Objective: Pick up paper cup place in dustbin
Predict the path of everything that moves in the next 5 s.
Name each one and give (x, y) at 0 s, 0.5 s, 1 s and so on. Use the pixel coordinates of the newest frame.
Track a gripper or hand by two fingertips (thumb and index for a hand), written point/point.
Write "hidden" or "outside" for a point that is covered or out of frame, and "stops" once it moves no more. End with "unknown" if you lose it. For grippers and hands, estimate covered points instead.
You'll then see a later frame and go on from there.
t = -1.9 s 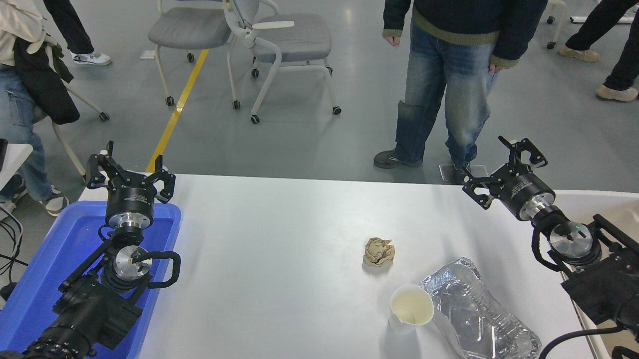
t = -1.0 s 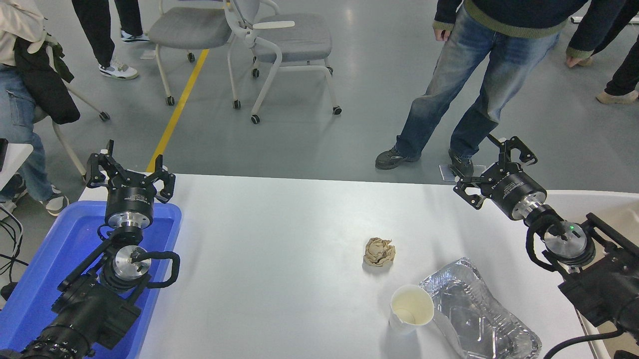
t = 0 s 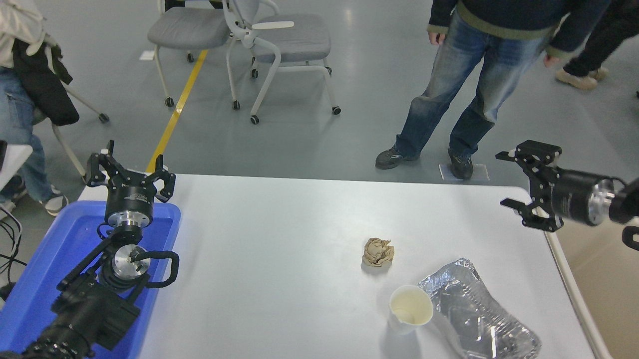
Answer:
robot's right gripper: (502, 165)/(510, 205) (522, 196)/(555, 227) (497, 197)/(547, 208) (474, 204)/(529, 202) (449, 212)/(505, 205) (430, 217)/(484, 211) (423, 232)/(472, 226) (425, 260)/(472, 257) (420, 289)/(466, 289) (417, 302)/(461, 303) (415, 304)/(457, 304)

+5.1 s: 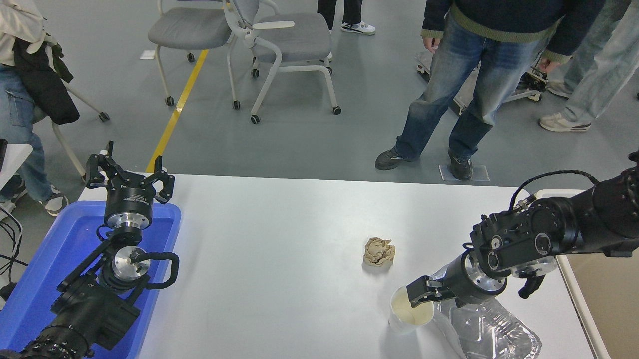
white paper cup: (410, 310) (411, 310) (414, 311) (418, 305) (428, 291) (442, 249) (484, 179) (561, 68) hidden hidden hidden
robot's right gripper: (416, 304)/(457, 305) (421, 314)/(441, 314) (428, 314)/(428, 314) (431, 310)/(431, 310) (440, 296)/(440, 296) (455, 253)/(455, 253) (479, 214)/(479, 214) (559, 90)/(559, 90) outside outside outside

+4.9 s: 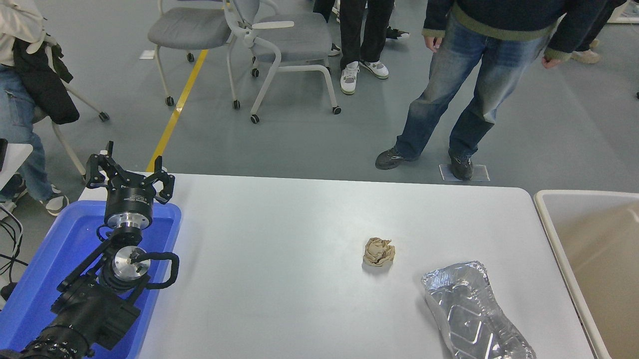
human hand on the left: (440, 49)/(435, 52) (440, 49)/(436, 52) (440, 49)/(436, 52) (440, 49)/(436, 52) (439, 49)/(435, 52) (432, 46)/(427, 50) stops
human hand on the right: (542, 65)/(547, 69) (545, 66)/(550, 71) (544, 66)/(548, 70) (544, 66)/(548, 70) (542, 66)/(547, 71) (534, 68)/(538, 74) (529, 65)/(534, 69) (532, 63)/(535, 68) (530, 62)/(534, 67) outside outside
robot's right gripper: outside outside outside outside (638, 206)/(632, 246) (583, 140)/(594, 178) (534, 112)/(565, 140) (471, 119)/(516, 128) (436, 163)/(485, 155) (417, 194)/(468, 185) (419, 210)/(472, 209)

